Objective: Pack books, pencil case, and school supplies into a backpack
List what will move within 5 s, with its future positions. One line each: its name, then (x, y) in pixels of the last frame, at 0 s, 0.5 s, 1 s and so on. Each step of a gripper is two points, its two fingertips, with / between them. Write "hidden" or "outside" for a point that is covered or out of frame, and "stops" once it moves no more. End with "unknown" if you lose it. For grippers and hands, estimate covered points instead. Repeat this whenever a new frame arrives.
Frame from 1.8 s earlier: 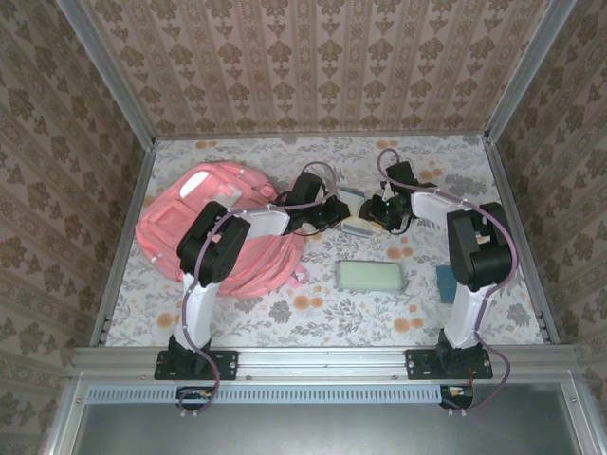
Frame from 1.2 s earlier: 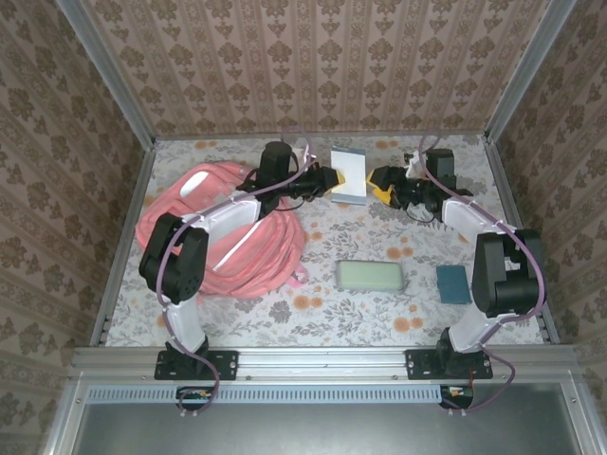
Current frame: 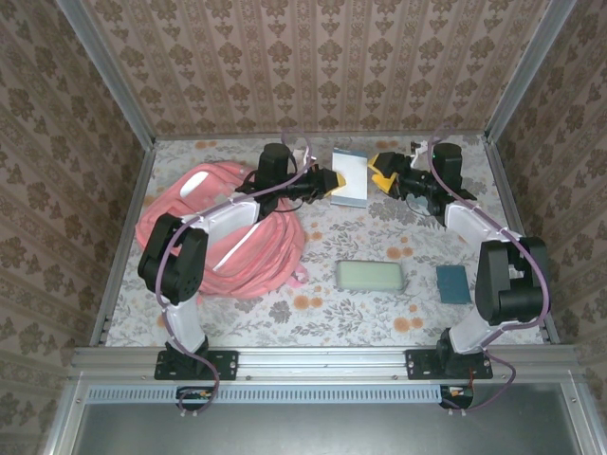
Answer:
white book with blue-grey edges: (350, 178) (351, 177) (352, 177) (353, 186) (355, 194) (355, 195) (354, 197) (354, 198) (353, 198) (340, 202) (309, 208)
robot's left gripper: (346, 179)/(347, 178) (348, 179)/(349, 178) (345, 181)/(349, 176) (286, 191)/(297, 189) (269, 239)/(280, 240) (272, 246)/(283, 249) (268, 241)/(278, 244) (273, 246)/(282, 250) (274, 251)/(274, 251) (262, 217)/(262, 217) (242, 195)/(242, 195)
robot's right gripper: (369, 162)/(373, 174) (356, 166)/(359, 174) (354, 168)/(354, 170) (359, 176)/(360, 178) (360, 185)/(361, 187) (359, 186)/(360, 188) (359, 188)/(360, 190) (358, 188)/(359, 190) (359, 188)/(359, 190) (349, 192)/(350, 194) (301, 214)/(303, 215)

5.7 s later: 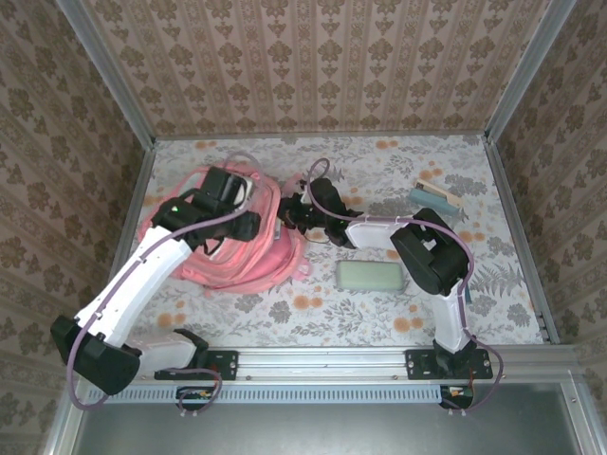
pink backpack: (225, 227) (224, 227) (224, 227) (227, 226) (233, 227) (236, 227) stops
white book with blue-grey edges: (266, 217) (268, 214) (268, 214) (261, 213) (249, 211) hidden hidden hidden hidden hidden hidden
robot's left gripper: (241, 215)/(256, 218) (251, 237)/(271, 243) (263, 236)/(263, 236) (247, 211)/(247, 211) (248, 204)/(248, 204) (248, 202)/(248, 202) (247, 202)/(247, 202) (247, 202)/(247, 202) (248, 203)/(248, 203) (248, 202)/(248, 202) (253, 197)/(253, 197)
robot's right gripper: (268, 207)/(270, 209) (267, 204)/(268, 206) (267, 205)/(269, 207) (265, 201)/(266, 203) (244, 194)/(245, 196) (230, 192)/(237, 201) (237, 201)/(242, 206) (243, 211)/(246, 213) (243, 212)/(243, 213) (238, 213)/(239, 213) (283, 204)/(286, 206)

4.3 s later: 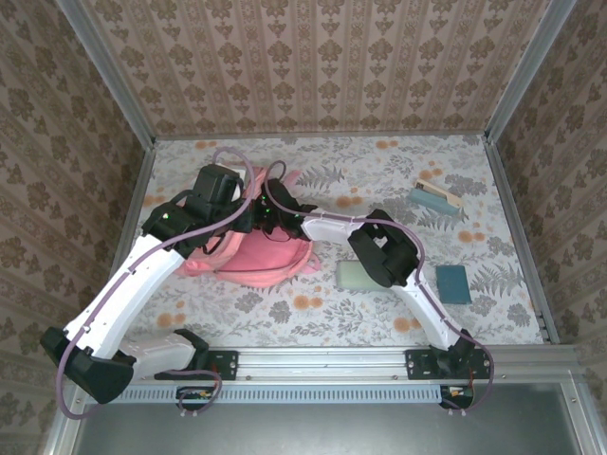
pale green pencil case: (370, 276) (370, 276) (370, 276) (370, 274) (371, 272) (371, 252) (368, 246) (358, 238) (356, 237) (358, 235) (337, 222)
robot's left gripper: (248, 203)/(248, 203) (249, 199)/(249, 199) (259, 195)/(259, 195) stops
robot's right gripper: (238, 212)/(238, 213) (259, 215)/(261, 216) (324, 211)/(334, 214) (351, 272)/(367, 275) (352, 283)/(375, 289) (355, 249)/(380, 259) (356, 239)/(383, 249) (343, 225)/(373, 233) (338, 237)/(369, 238) (346, 238)/(369, 239) (332, 224)/(354, 224)

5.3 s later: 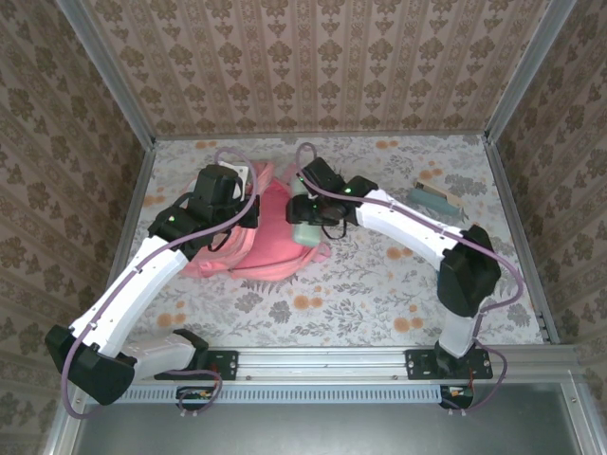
pale green pencil case: (305, 211) (275, 214) (270, 216) (265, 217) stops
blue and cream stapler: (435, 198) (435, 198) (435, 198) (435, 198) (435, 198) (435, 198) (435, 198) (432, 200) (419, 205) stops
robot's right gripper: (292, 212)/(313, 212) (256, 212)/(274, 218) (248, 209)/(277, 219) (275, 202)/(305, 212) (371, 190)/(402, 203) (427, 188)/(456, 206) (443, 166)/(469, 185) (430, 175)/(454, 193) (407, 188)/(431, 201) (419, 193)/(428, 197) (420, 193)/(429, 196)

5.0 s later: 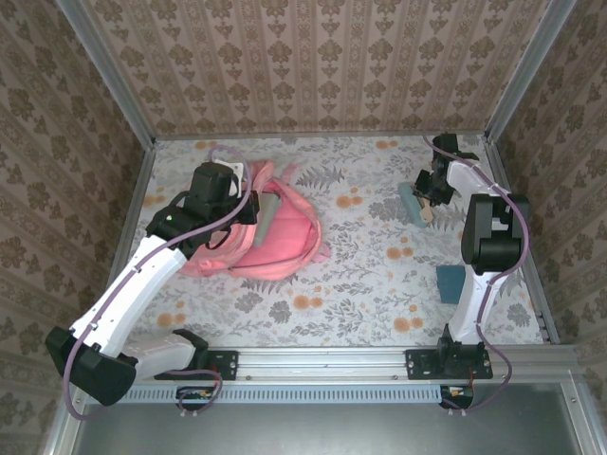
blue and cream stapler: (416, 204) (419, 204) (420, 205) (419, 204) (411, 202) (354, 201) (300, 215) (289, 221) (288, 223) (285, 227) (277, 238)
robot's right gripper: (420, 193)/(429, 196) (424, 192)/(434, 196) (425, 192)/(435, 196) (426, 196)/(431, 198) (422, 200)/(423, 200) (366, 193)/(366, 193) (303, 211)/(303, 211) (291, 209)/(301, 214) (291, 209)/(301, 214) (290, 224)/(291, 225) (280, 225)/(294, 229)

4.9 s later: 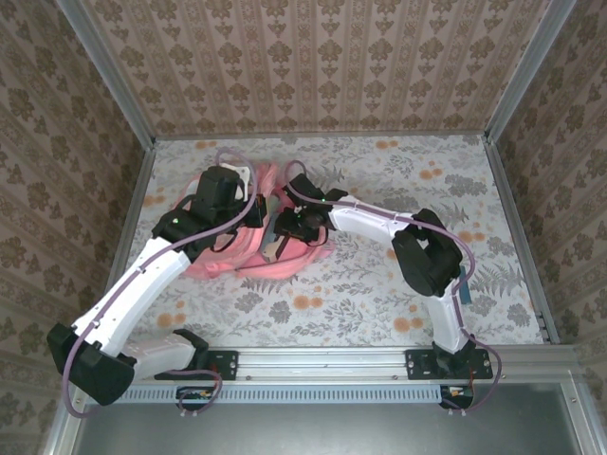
pink backpack: (245, 225) (239, 230) stops
pale green pencil case: (265, 221) (262, 228) (261, 234) (265, 231) stops
blue and cream stapler: (277, 237) (273, 246) (270, 254) (274, 252) stops
dark teal wallet: (453, 284) (453, 284) (453, 284) (452, 284) (443, 281) (424, 275) (406, 268) (397, 264) (393, 261) (372, 251) (322, 231)
robot's left gripper: (265, 198)/(265, 198) (256, 219)/(256, 219) (262, 228)/(262, 228) (269, 221)/(269, 221) (270, 221)/(270, 221) (271, 221)/(271, 221) (271, 220)/(271, 220) (270, 220)/(271, 220) (270, 220)/(270, 220) (269, 218)/(269, 218) (267, 214)/(267, 214)
robot's right gripper: (278, 229)/(290, 233) (326, 201)/(341, 206) (378, 218)/(401, 228) (437, 255)/(463, 280) (421, 258)/(444, 284) (392, 240)/(418, 261) (387, 252)/(418, 265) (376, 264)/(408, 271) (378, 264)/(407, 270) (382, 254)/(397, 257) (328, 230)/(343, 232)

